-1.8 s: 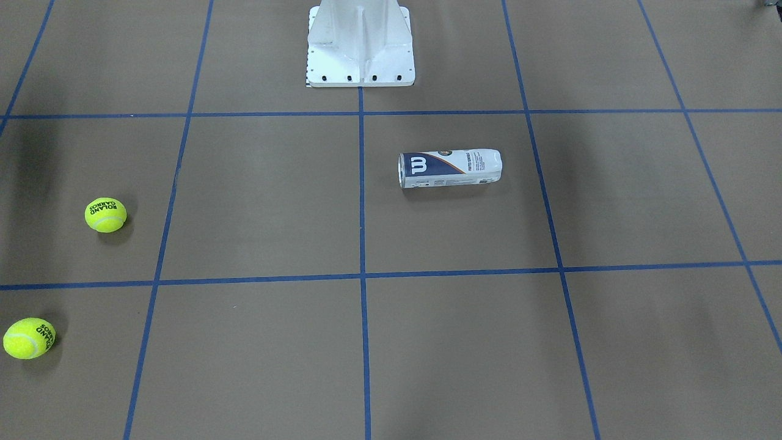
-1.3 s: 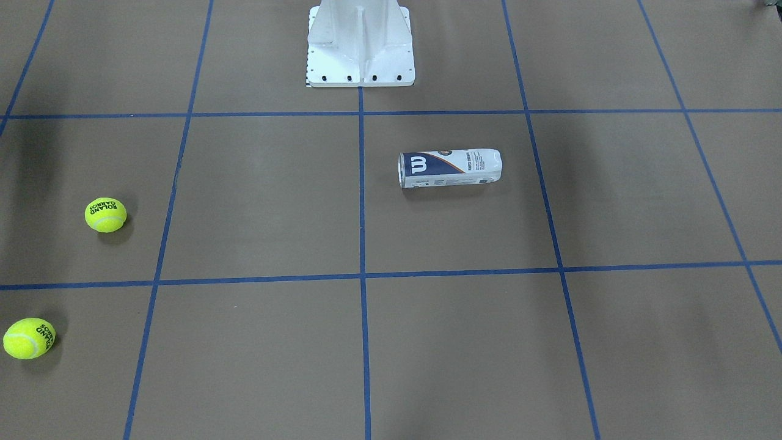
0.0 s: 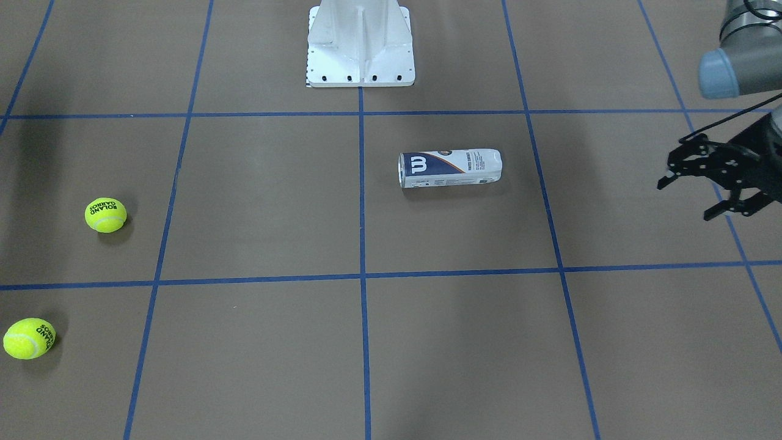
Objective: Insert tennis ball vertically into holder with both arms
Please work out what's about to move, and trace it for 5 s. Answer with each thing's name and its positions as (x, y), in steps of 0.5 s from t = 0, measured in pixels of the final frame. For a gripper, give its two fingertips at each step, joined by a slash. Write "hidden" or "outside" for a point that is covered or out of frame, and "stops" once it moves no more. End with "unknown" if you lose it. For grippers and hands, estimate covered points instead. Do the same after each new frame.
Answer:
clear tennis ball can: (450, 167) (450, 167) (450, 167) (450, 167) (450, 167) (450, 167) (450, 167) (450, 168) (451, 170) (444, 173) (427, 175)
robot's left gripper: (704, 217)/(660, 188) (542, 199)/(510, 162) (445, 194)/(427, 156) (403, 180)/(395, 145) (404, 177)/(401, 144) (401, 177)/(401, 145) (405, 183)/(404, 152) (408, 188)/(407, 157) (407, 193)/(406, 162) (407, 194)/(406, 166) (386, 197)/(385, 172)

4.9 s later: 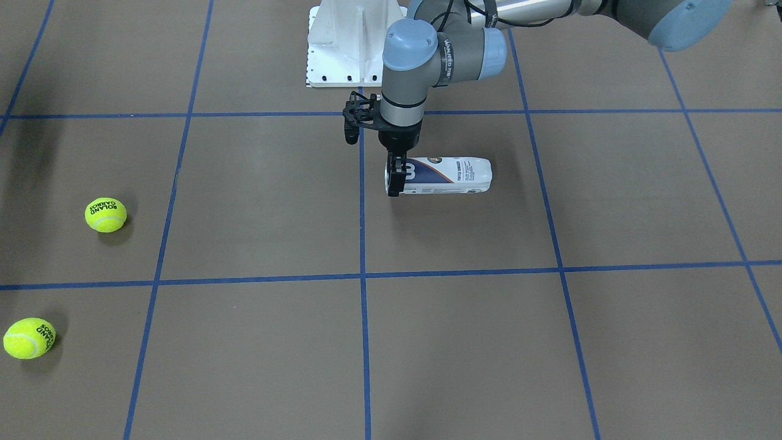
clear tennis ball can: (439, 176) (393, 171) (346, 166) (343, 181) (345, 188) (345, 187) (346, 187) (348, 186) (348, 182) stops
yellow tennis ball: (105, 215) (105, 215) (105, 215) (105, 215) (105, 215) (105, 215) (107, 214) (114, 213) (154, 214) (195, 216) (225, 211)
robot's left gripper: (395, 195)/(394, 170) (345, 191)/(337, 164) (326, 178)/(299, 147) (354, 192)/(320, 161) (357, 194)/(323, 163) (356, 193)/(322, 163) (356, 193)/(322, 163) (357, 193)/(325, 163) (354, 186)/(324, 157) (356, 179)/(326, 152) (356, 176)/(328, 150)
robot's right gripper: outside outside outside outside (84, 197)/(37, 205) (125, 216)/(80, 222) (132, 215)/(90, 220) (134, 214)/(102, 218) (172, 225)/(138, 230) (222, 222)/(186, 225) (251, 215)/(213, 219)

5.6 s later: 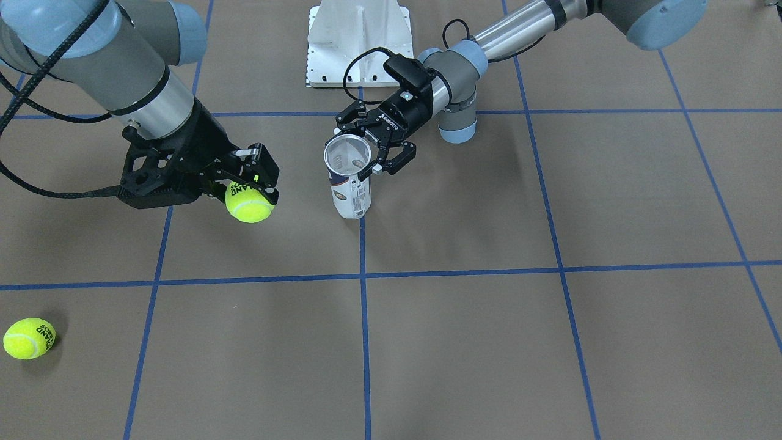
yellow tennis ball: (249, 200) (268, 185) (286, 172) (300, 163) (318, 155) (338, 148) (344, 146) (348, 157) (352, 169) (356, 182) (358, 190)
robot's right gripper: (279, 201)/(242, 205) (294, 189)/(257, 193) (310, 175)/(273, 180) (323, 166)/(287, 172) (346, 158)/(310, 164) (361, 153)/(326, 159) (366, 150)/(331, 157) (369, 150)/(333, 157) (374, 145)/(325, 155) (365, 148)/(316, 157) (294, 187)/(244, 191)

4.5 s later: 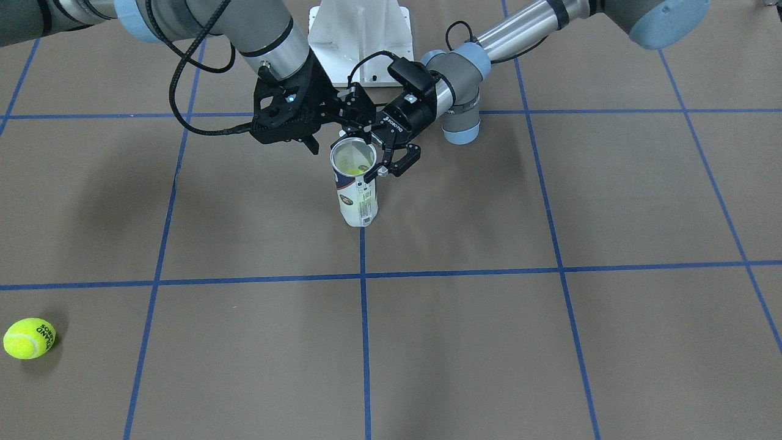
yellow tennis ball: (356, 181) (358, 189) (360, 198) (362, 204) stops
yellow tennis ball: (29, 339) (29, 339) (29, 339) (29, 339) (29, 339) (29, 339) (29, 338) (29, 335) (51, 317) (162, 235) (273, 153)
robot's right gripper: (367, 147)/(319, 156) (305, 181)/(256, 185) (141, 278)/(85, 277) (37, 331)/outside (33, 338)/outside (51, 332)/outside (59, 331)/(11, 333) (52, 339)/(15, 342) (74, 321)/(34, 324) (209, 221)/(173, 223) (309, 142)/(275, 147)

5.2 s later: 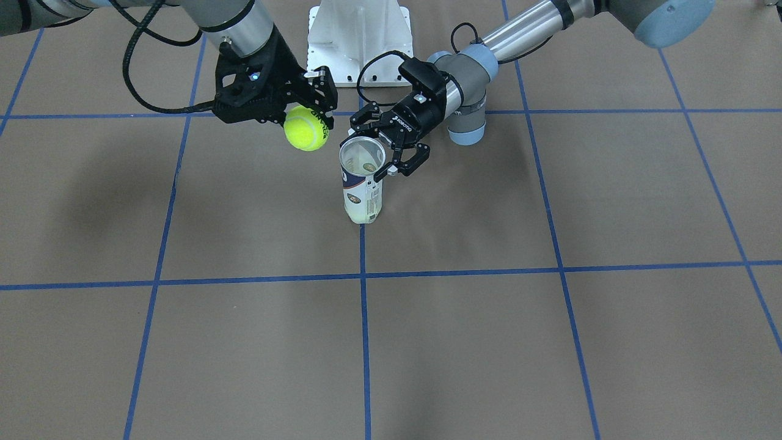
yellow tennis ball: (307, 128) (336, 125) (350, 132) (356, 145) (362, 159) (363, 167) (362, 173) (362, 180) stops
robot's left gripper: (373, 178)/(342, 151) (373, 178)/(342, 151) (373, 178)/(343, 151) (374, 179)/(343, 151) (373, 179)/(343, 151) (373, 178)/(342, 151) (376, 173)/(343, 143) (433, 153)/(396, 122) (520, 136)/(474, 107) (592, 160)/(539, 141) (619, 195)/(561, 188)
robot's right gripper: (329, 131)/(294, 137) (366, 124)/(332, 131) (378, 132)/(343, 139) (379, 140)/(344, 146) (380, 145)/(341, 151) (385, 142)/(335, 150) (371, 147)/(320, 154) (316, 163)/(265, 169) (223, 195)/(169, 199) (124, 221)/(65, 225) (103, 231)/(42, 236)

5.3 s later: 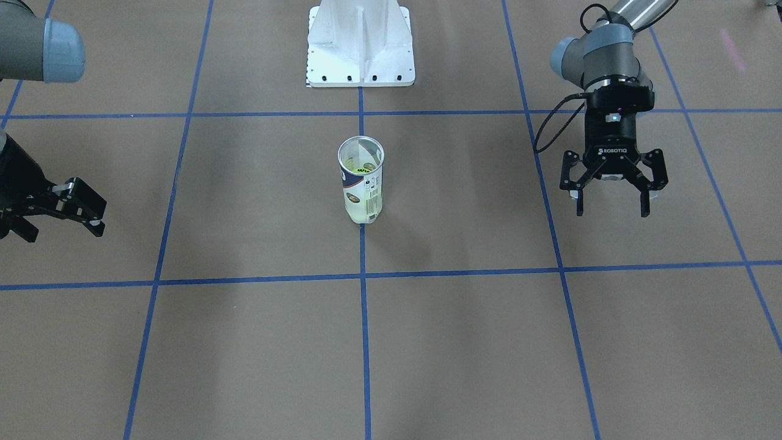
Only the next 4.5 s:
robot's left gripper: (642, 216)/(582, 215) (683, 259)/(620, 262) (749, 274)/(692, 276) outside/(780, 258) outside outside outside outside outside outside
robot's right gripper: (101, 233)/(39, 238) (98, 235)/(36, 240) (85, 241)/(22, 245) outside outside outside outside outside stops

